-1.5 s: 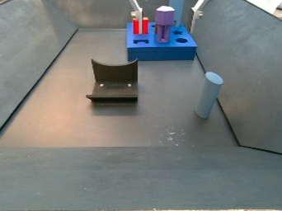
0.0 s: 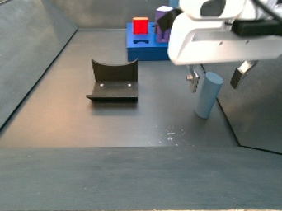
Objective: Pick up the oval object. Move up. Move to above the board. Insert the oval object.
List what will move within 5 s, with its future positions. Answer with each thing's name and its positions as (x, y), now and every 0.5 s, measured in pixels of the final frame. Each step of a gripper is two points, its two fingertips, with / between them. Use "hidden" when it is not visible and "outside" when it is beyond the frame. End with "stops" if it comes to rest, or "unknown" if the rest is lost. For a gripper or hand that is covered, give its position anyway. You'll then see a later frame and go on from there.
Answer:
light blue oval peg: (208, 95) (210, 94) (211, 94) (212, 93) (217, 83) (226, 70) (240, 52) (257, 26) (263, 8) hidden hidden
gripper: (195, 90)/(231, 87) (205, 95)/(221, 94) (206, 93)/(222, 92) (205, 93)/(220, 91) (208, 82)/(224, 80) (217, 70)/(235, 68) (230, 52)/(250, 50) (247, 22)/(270, 21) outside outside outside

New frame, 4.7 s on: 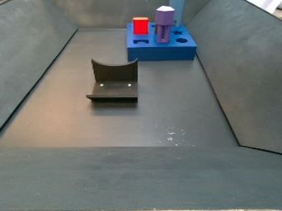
light blue oval peg: hidden hidden hidden hidden hidden hidden (158, 0) (157, 1) (156, 3) (157, 7) (157, 12)
gripper: outside outside outside outside outside outside outside outside outside/(154, 1) (156, 3)/(156, 6) (157, 8)/(158, 11)

